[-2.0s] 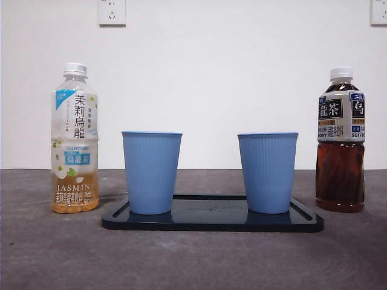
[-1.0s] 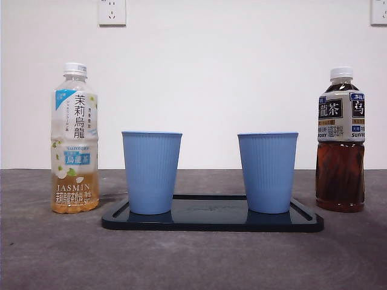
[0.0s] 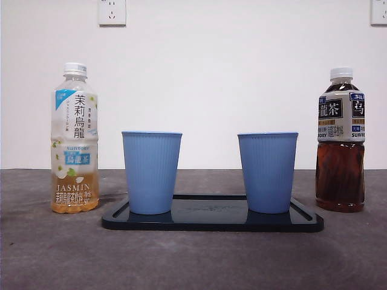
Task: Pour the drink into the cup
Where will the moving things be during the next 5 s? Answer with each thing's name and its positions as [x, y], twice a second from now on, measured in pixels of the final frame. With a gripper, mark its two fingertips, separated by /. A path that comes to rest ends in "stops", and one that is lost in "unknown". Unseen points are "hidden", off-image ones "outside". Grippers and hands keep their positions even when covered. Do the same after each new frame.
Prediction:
dark oolong tea bottle: [340, 142] [340, 142] [340, 142] [340, 142] [340, 142] [340, 142] [341, 142] [345, 133] [359, 73] [372, 71] [360, 76]
right gripper: outside outside outside [355, 113]/[386, 126] [332, 138]/[377, 150] [319, 159]/[361, 168] [313, 158]/[349, 165] [324, 151]/[349, 156] [349, 96]/[371, 102] [385, 95]/[386, 100] [386, 100]/[386, 104]

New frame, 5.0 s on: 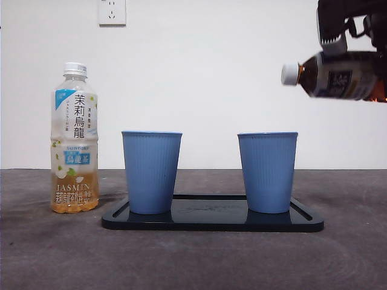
dark oolong tea bottle: [359, 77] [351, 95] [343, 85] [347, 56] [343, 113] [334, 139] [334, 142] stops
left gripper: outside outside outside outside outside outside outside outside [53, 103]/[9, 120] [88, 144]/[35, 156] [98, 152]/[54, 161]
right gripper: [386, 100]/[386, 104] [380, 115]/[386, 117] [361, 107]/[379, 110] [333, 79]/[360, 86] [323, 134]/[349, 138] [313, 157]/[340, 160] [311, 164]/[347, 167] [316, 156]/[363, 163] [330, 106]/[379, 122] [347, 55]/[386, 74] [355, 50]/[386, 70]

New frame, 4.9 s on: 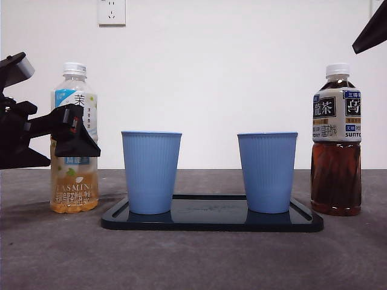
jasmine tea bottle: [74, 140] [71, 139] [64, 129] [48, 86] [41, 65] [52, 81] [58, 87] [64, 83] [64, 21] [70, 81] [82, 132]
left gripper: [100, 153]/[50, 163] [93, 150]/[64, 157] [82, 142]/[54, 144] [51, 103]/[28, 105] [32, 85]/[13, 89] [39, 101]/[21, 104] [46, 107]/[27, 110] [58, 102]/[38, 106] [83, 29]/[52, 33] [93, 93]/[64, 100] [104, 144]/[75, 149]
right gripper: [354, 50]/[386, 70] [355, 51]/[386, 71] [355, 52]/[386, 72] [355, 54]/[386, 74] [356, 54]/[386, 74] [356, 55]/[386, 75] [356, 55]/[386, 75] [356, 55]/[386, 75] [358, 58]/[386, 77] stops

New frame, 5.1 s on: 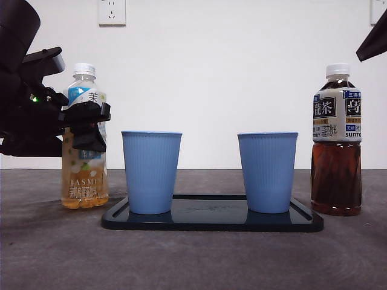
left gripper: [105, 149]/[76, 155] [110, 150]/[72, 156] [103, 144]/[48, 151] [64, 93]/[4, 107] [4, 81]/[0, 97] [4, 80]/[0, 97] outside outside outside outside outside
right gripper: [358, 58]/[386, 77] [358, 58]/[386, 78] [362, 61]/[386, 81] [370, 47]/[386, 67] [366, 101]/[386, 116] [366, 101]/[386, 115] [366, 101]/[386, 115] [366, 101]/[386, 115] [366, 101]/[386, 115] [366, 101]/[386, 115] outside

